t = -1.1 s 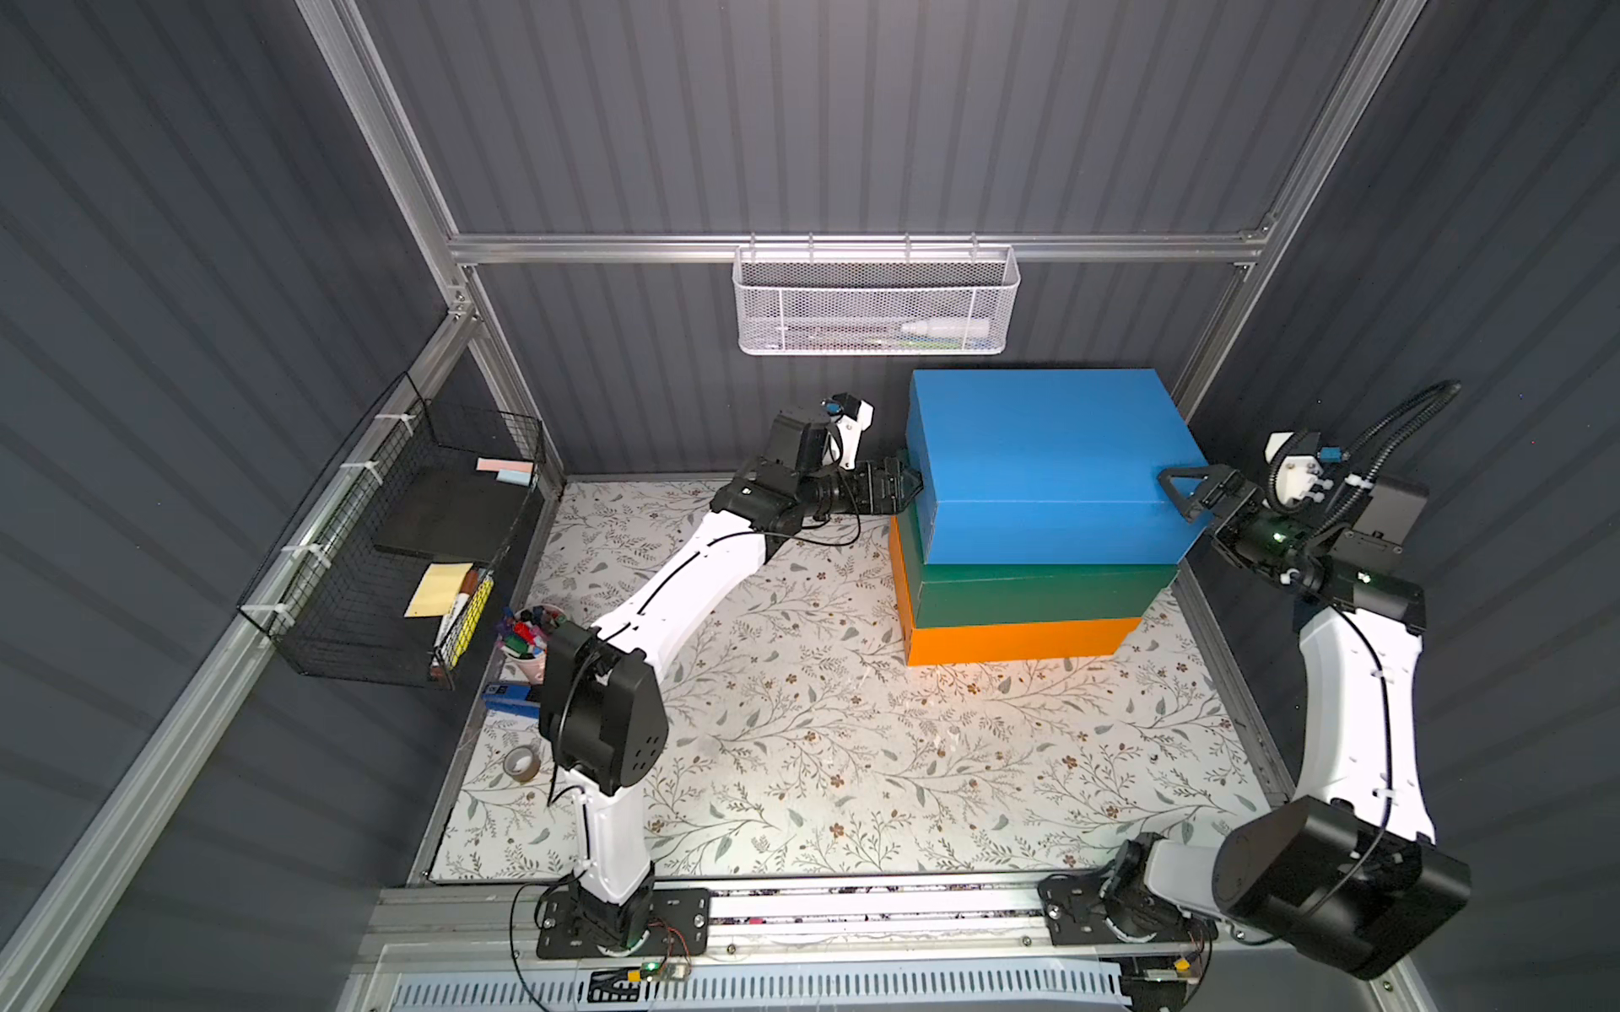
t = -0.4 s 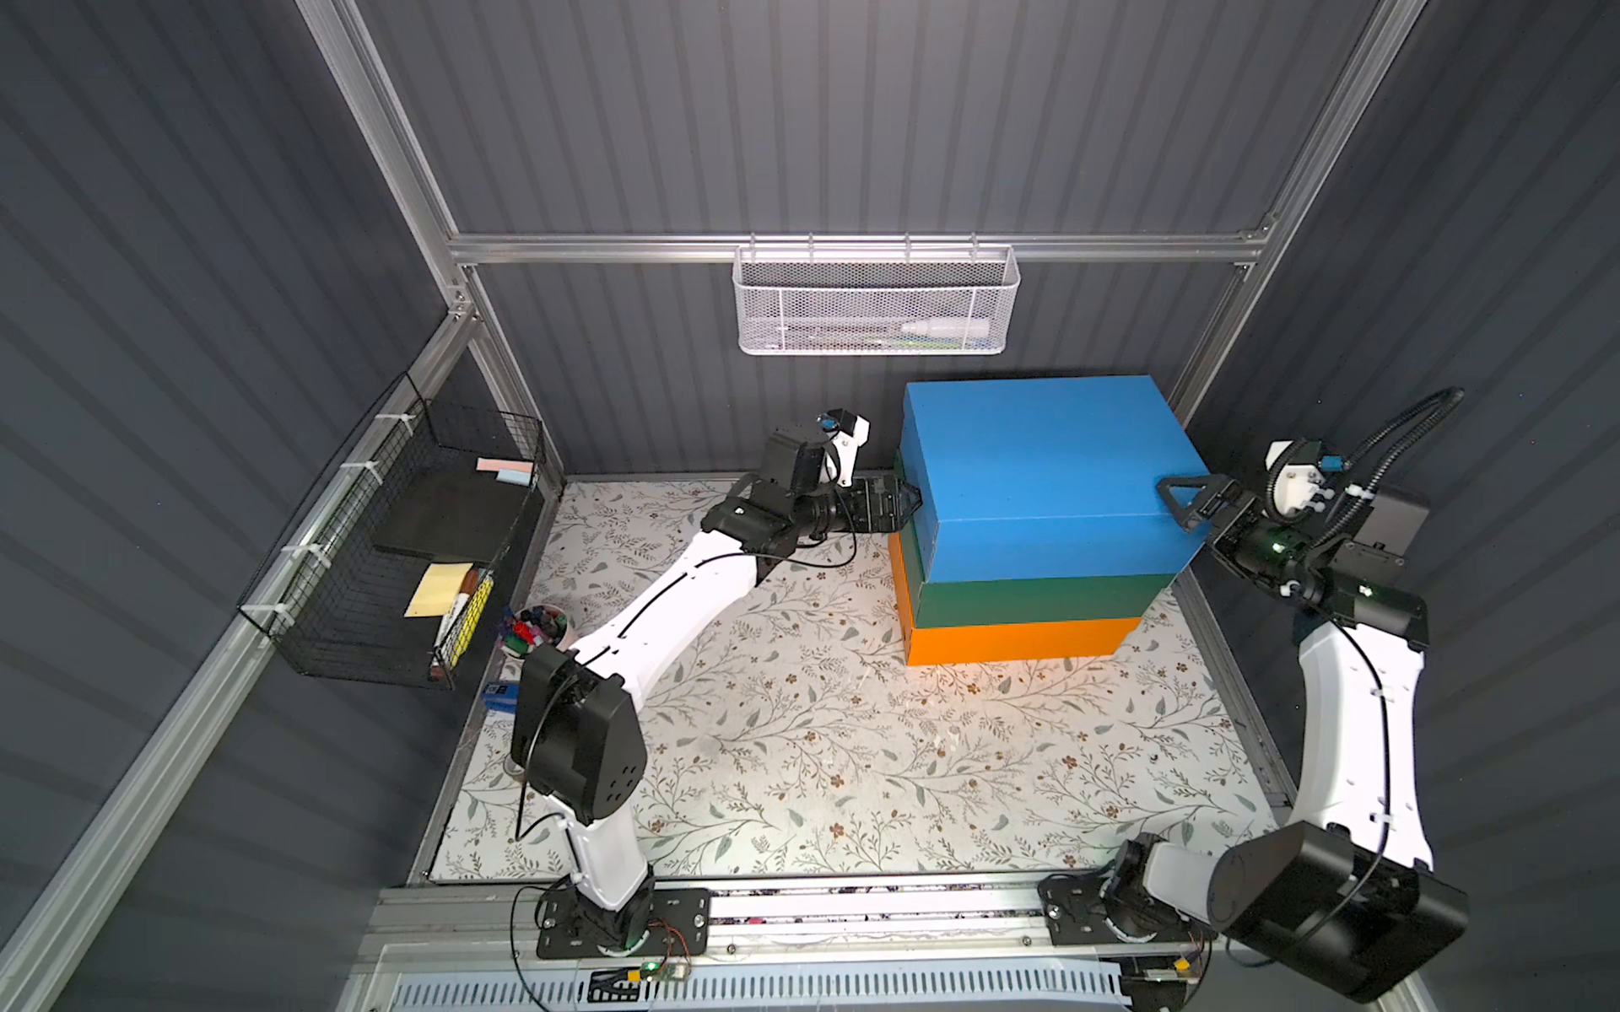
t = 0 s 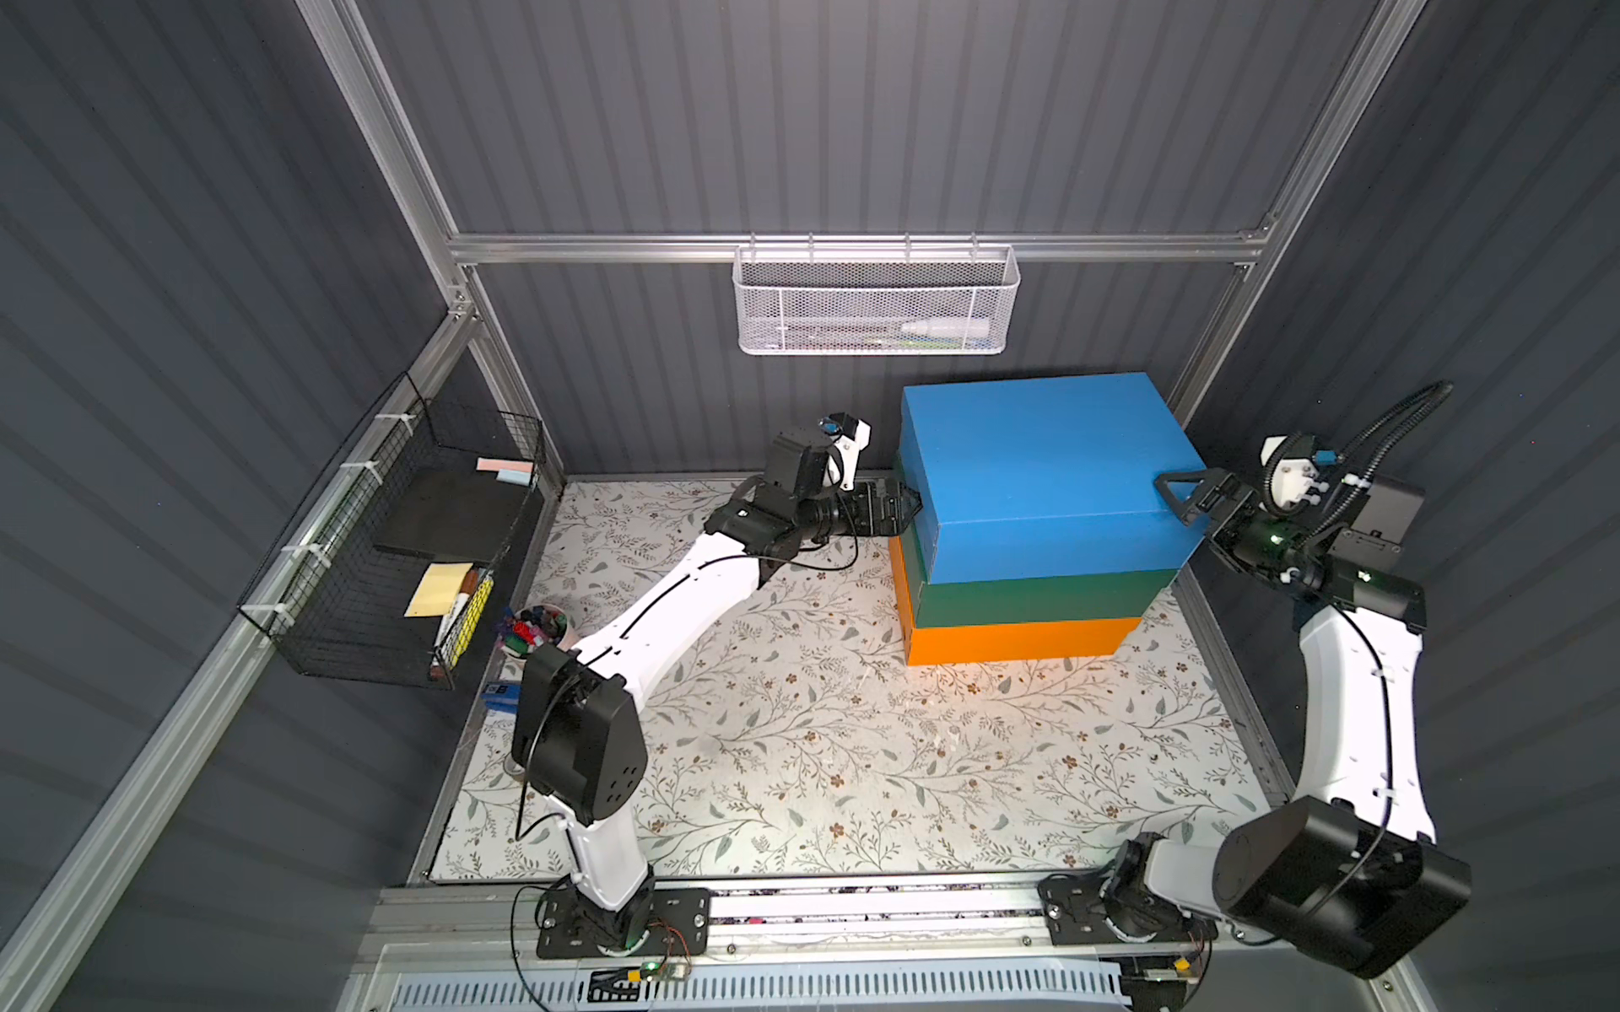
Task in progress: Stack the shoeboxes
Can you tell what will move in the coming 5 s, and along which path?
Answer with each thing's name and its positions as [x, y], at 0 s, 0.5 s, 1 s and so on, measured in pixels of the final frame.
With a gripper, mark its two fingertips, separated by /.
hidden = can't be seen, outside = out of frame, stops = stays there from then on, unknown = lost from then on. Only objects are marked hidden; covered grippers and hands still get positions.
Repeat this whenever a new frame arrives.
green shoebox: [1023, 539] [1023, 539] [1023, 539] [1023, 539] [1023, 539] [1023, 539] [1023, 539] [1023, 539] [1022, 539] [1020, 539] [987, 534]
orange shoebox: [1005, 584] [1005, 584] [1005, 584] [1005, 584] [1005, 584] [1005, 584] [1005, 584] [1005, 584] [1004, 584] [1002, 584] [969, 582]
robot's left gripper: [871, 502]/[923, 500] [870, 501]/[923, 499] [868, 499]/[922, 497] [857, 481]/[911, 478] [834, 456]/[886, 450] [826, 474]/[874, 465] [823, 480]/[867, 467] [822, 487]/[865, 472] [824, 489]/[865, 474] [821, 491]/[862, 475] [779, 511]/[816, 489]
robot's right gripper: [1159, 485]/[1192, 515] [1158, 485]/[1189, 515] [1160, 486]/[1192, 517] [1209, 455]/[1240, 493] [1261, 476]/[1288, 521] [1209, 545]/[1224, 572] [1159, 575]/[1169, 596] [1142, 586]/[1149, 602] [1129, 593]/[1133, 607] [1109, 590]/[1111, 604] [1072, 589]/[1075, 603]

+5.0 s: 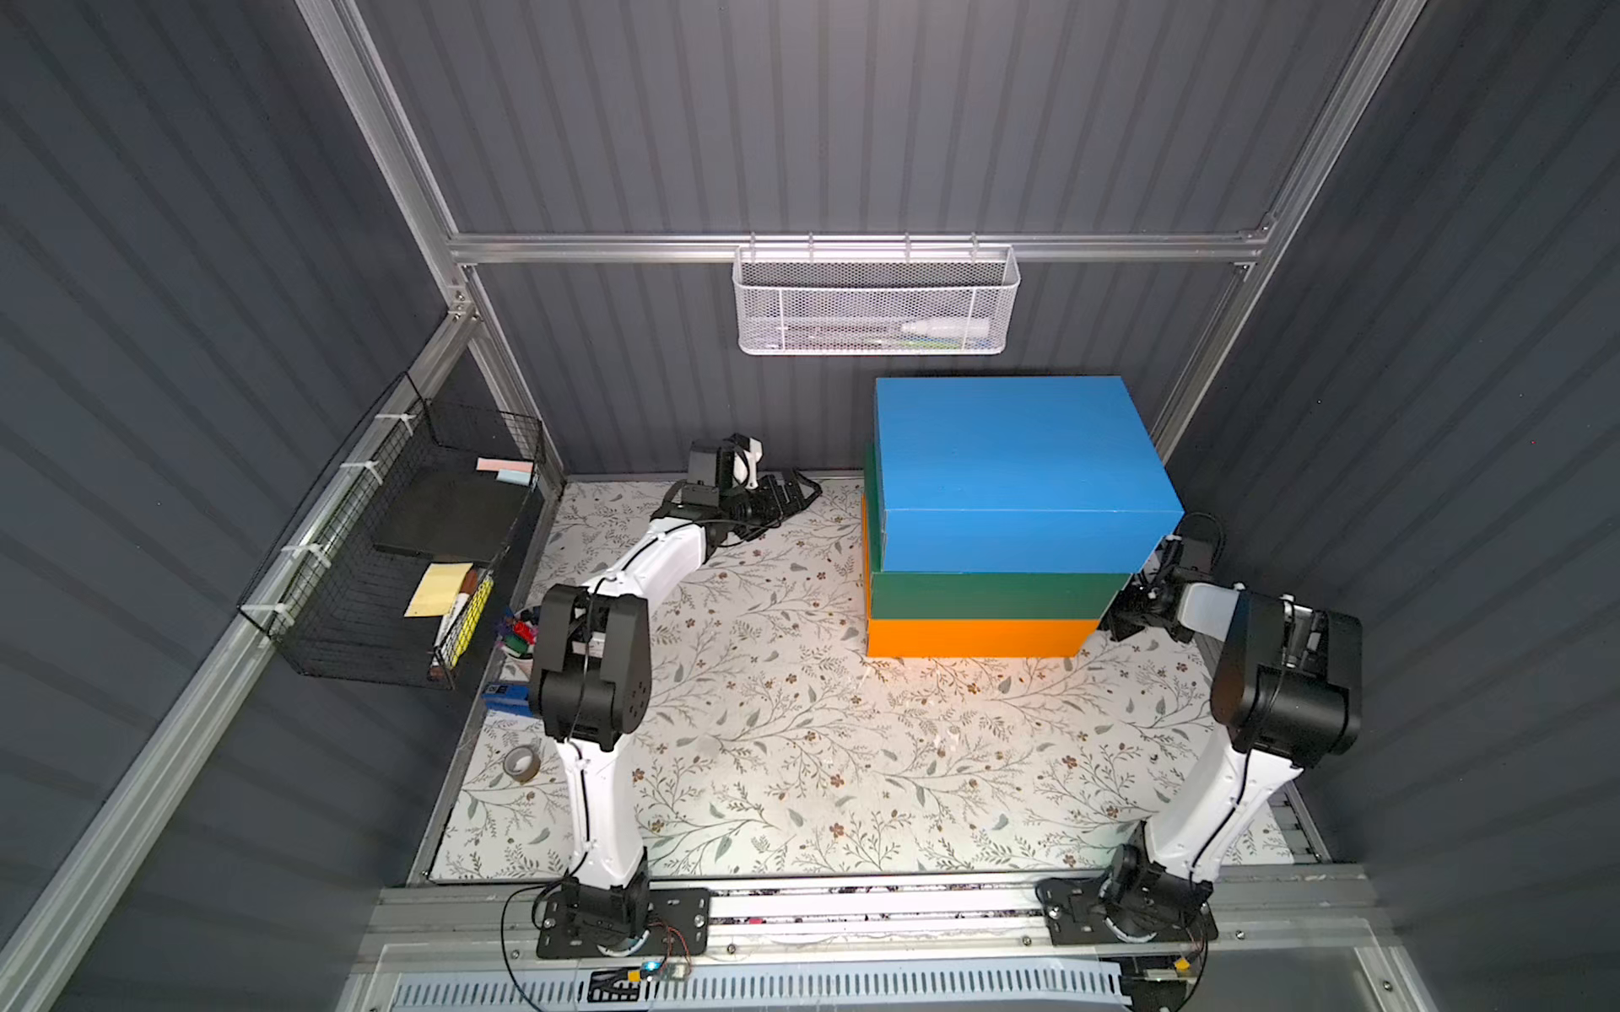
blue shoebox: [1012, 473] [968, 469] [954, 468] [947, 468] stops
green shoebox: [987, 534] [949, 530] [936, 529] stops
orange shoebox: [969, 582] [936, 578] [923, 577] stops
robot's left gripper: [779, 511]/[816, 489] [769, 523]/[807, 500] [763, 541]/[801, 519] [762, 549]/[800, 527] [752, 509]/[795, 491] [763, 460]/[809, 446] [758, 459]/[805, 444] [756, 461]/[804, 447] [737, 464]/[788, 448] [660, 529]/[718, 517] [631, 558]/[691, 549]
robot's right gripper: [1072, 589]/[1075, 603] [1035, 572]/[1040, 585] [1022, 560]/[1027, 572] [1015, 560]/[1022, 574] [1081, 517]/[1094, 536] [1068, 484]/[1082, 502] [1060, 482]/[1075, 500] [1056, 485]/[1071, 503] [1078, 480]/[1114, 519] [1074, 606]/[1125, 632] [1061, 602]/[1117, 614]

